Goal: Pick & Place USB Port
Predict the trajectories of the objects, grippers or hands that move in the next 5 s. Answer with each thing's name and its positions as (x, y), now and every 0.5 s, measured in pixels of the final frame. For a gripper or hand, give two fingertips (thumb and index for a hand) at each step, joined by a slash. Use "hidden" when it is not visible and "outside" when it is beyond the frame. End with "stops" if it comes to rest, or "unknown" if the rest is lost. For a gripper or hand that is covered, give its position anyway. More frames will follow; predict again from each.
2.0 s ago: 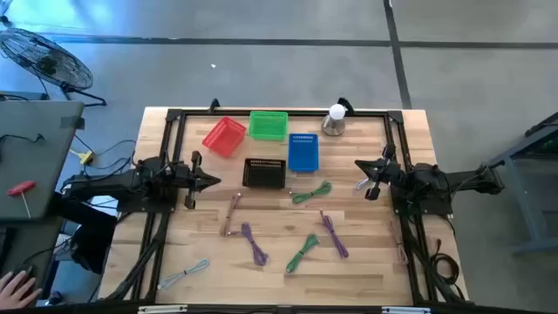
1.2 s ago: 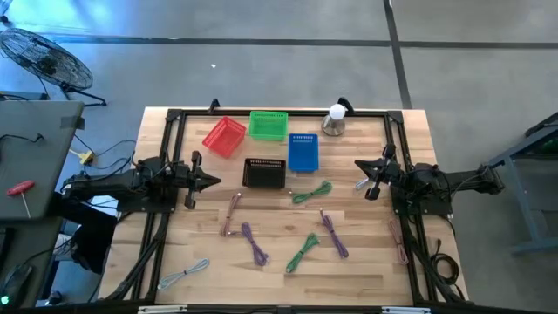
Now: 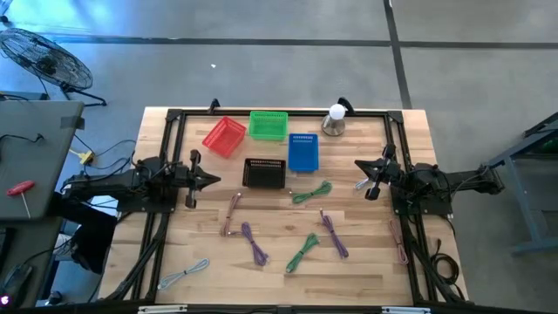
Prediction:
purple USB cable: (334, 235) (334, 235) (334, 235) (334, 235) (334, 235) (334, 235) (334, 235) (334, 235) (334, 235) hidden (272, 209)
robot's left gripper: (221, 180)/(221, 180) (220, 180)/(220, 180) (221, 177)/(221, 178) (217, 169)/(216, 177) (216, 167)/(215, 178) (219, 170)/(218, 180) (219, 172)/(218, 182) (220, 177)/(218, 187) (220, 177)/(218, 187) (219, 177)/(216, 187) (211, 181)/(206, 192)
robot's right gripper: (354, 162)/(354, 161) (355, 160)/(355, 160) (356, 158)/(356, 158) (352, 161)/(356, 152) (338, 187)/(339, 177) (336, 223)/(336, 214) (335, 228)/(338, 219) (330, 234)/(336, 227) (330, 232)/(336, 225) (329, 223)/(329, 222) (281, 208)/(281, 207)

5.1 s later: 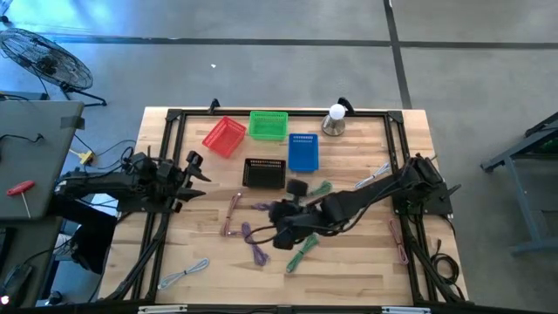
purple USB cable: (272, 209) (256, 198) (258, 203) (261, 207) (254, 189) (253, 175) (259, 172) stops
robot's left gripper: (211, 182)/(206, 193) (238, 198)/(233, 209) (252, 201)/(247, 213) (258, 206)/(258, 207) (257, 192)/(257, 192) (250, 177)/(250, 177) (263, 172)/(263, 173) (263, 169)/(263, 171) (262, 170)/(262, 173) (260, 175)/(260, 178) (262, 167)/(262, 177)
robot's right gripper: (271, 208)/(271, 207) (256, 198)/(256, 197) (256, 205)/(256, 205) (258, 208)/(258, 207) (266, 219)/(266, 211) (280, 215)/(282, 208) (282, 215)/(284, 208) stops

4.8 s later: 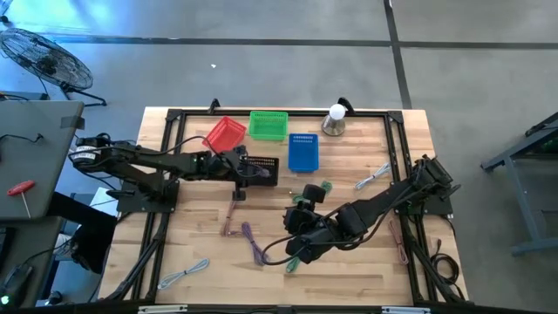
green USB cable: (311, 193) (311, 193) (311, 193) (311, 193) (311, 193) (304, 199) (290, 212) (287, 216) (283, 217) (279, 213) (274, 200)
robot's left gripper: (260, 170)/(260, 177) (265, 171)/(263, 182) (249, 178)/(246, 190) (231, 169)/(230, 181) (233, 166)/(232, 179) (233, 165)/(232, 178) (252, 174)/(250, 186) (272, 197)/(268, 209) (273, 204)/(267, 216) (272, 205)/(266, 218) (274, 204)/(272, 210)
robot's right gripper: (285, 215)/(287, 208) (303, 212)/(304, 205) (312, 196)/(311, 190) (310, 194)/(309, 189) (312, 197)/(312, 192) (308, 198)/(308, 197) (291, 212)/(291, 212) (293, 212)/(294, 211) (281, 214)/(281, 214) (277, 210)/(277, 210) (274, 207)/(274, 206)

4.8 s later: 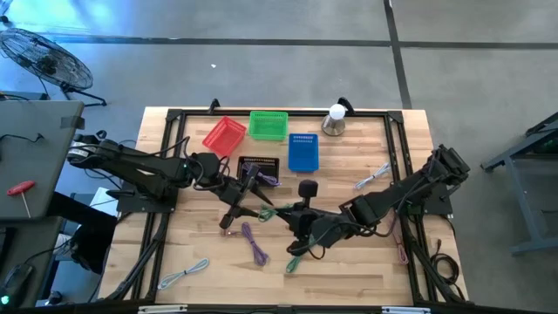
green USB cable: (278, 213) (268, 181) (258, 149) (258, 128) (264, 124) (266, 126) (268, 129) (271, 130) stops
hand on the left: outside outside outside outside (232, 311)/(228, 305) (228, 312)/(221, 307) (232, 312)/(227, 308) (224, 312)/(220, 306) (214, 311)/(208, 304) outside outside
robot's left gripper: (273, 206)/(267, 218) (276, 200)/(276, 200) (269, 155)/(269, 155) (264, 112)/(264, 112) (271, 120)/(271, 120) (271, 121)/(271, 122) (272, 125)/(272, 125) (270, 120)/(271, 126) (260, 105)/(263, 112) (257, 105)/(260, 114) (251, 152)/(249, 161)
robot's right gripper: (275, 210)/(275, 209) (275, 210)/(276, 206) (298, 226)/(299, 221) (311, 221)/(313, 216) (311, 209)/(313, 204) (312, 206)/(314, 202) (312, 207)/(315, 203) (312, 208)/(314, 204) (312, 209)/(314, 205) (329, 185)/(331, 181) (342, 160)/(343, 156)

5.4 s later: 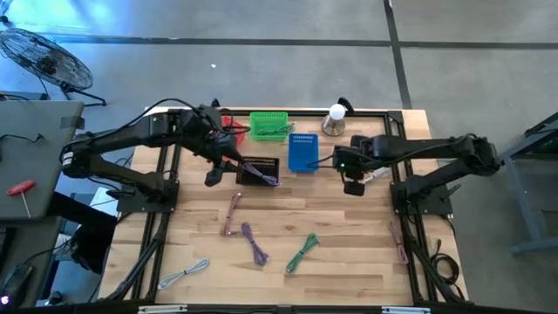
light blue USB cable: (373, 176) (373, 176) (373, 176) (373, 176) (373, 176) (375, 177) (353, 168) (325, 156) (297, 145) (302, 153) (316, 155)
blue basket: (303, 152) (303, 152) (303, 152) (303, 152) (303, 152) (303, 152) (303, 152) (303, 152) (303, 152) (303, 152) (319, 153)
robot's left gripper: (246, 163)/(244, 171) (244, 170)/(242, 178) (246, 173)/(245, 181) (246, 174)/(244, 181) (246, 174)/(244, 181) (243, 175)/(242, 183) (243, 175)/(241, 183) (242, 175)/(241, 183) (237, 176)/(235, 184) stops
robot's right gripper: (348, 171)/(349, 167) (359, 180)/(360, 177) (361, 184)/(361, 181) (363, 188)/(364, 185) (363, 186)/(364, 183) (364, 184)/(364, 184) (347, 182)/(347, 182) (306, 165)/(306, 165) (285, 143)/(285, 143) (293, 150)/(293, 150) (306, 147)/(306, 147)

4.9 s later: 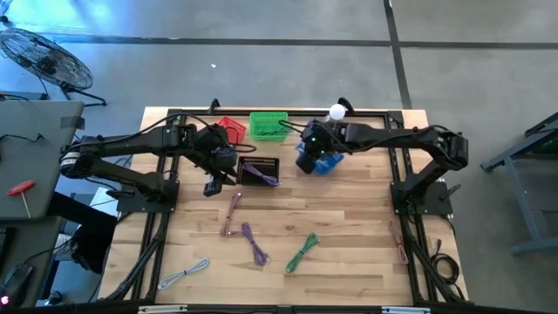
robot's left gripper: (237, 176)/(236, 184) (235, 177)/(234, 185) (235, 181)/(233, 188) (229, 201)/(225, 210) (222, 216)/(219, 226) (227, 225)/(223, 235) (227, 225)/(223, 235) (227, 226)/(224, 236) (226, 230)/(222, 240) (230, 236)/(226, 245) (244, 228)/(241, 238)
robot's right gripper: (305, 149)/(305, 149) (314, 146)/(318, 142) (292, 196)/(291, 190) (293, 230)/(291, 222) (352, 223)/(355, 217) (389, 231)/(396, 225) (393, 233)/(404, 223) (390, 236)/(401, 227) (389, 238)/(398, 230) (390, 237)/(391, 237) (346, 233)/(346, 232)

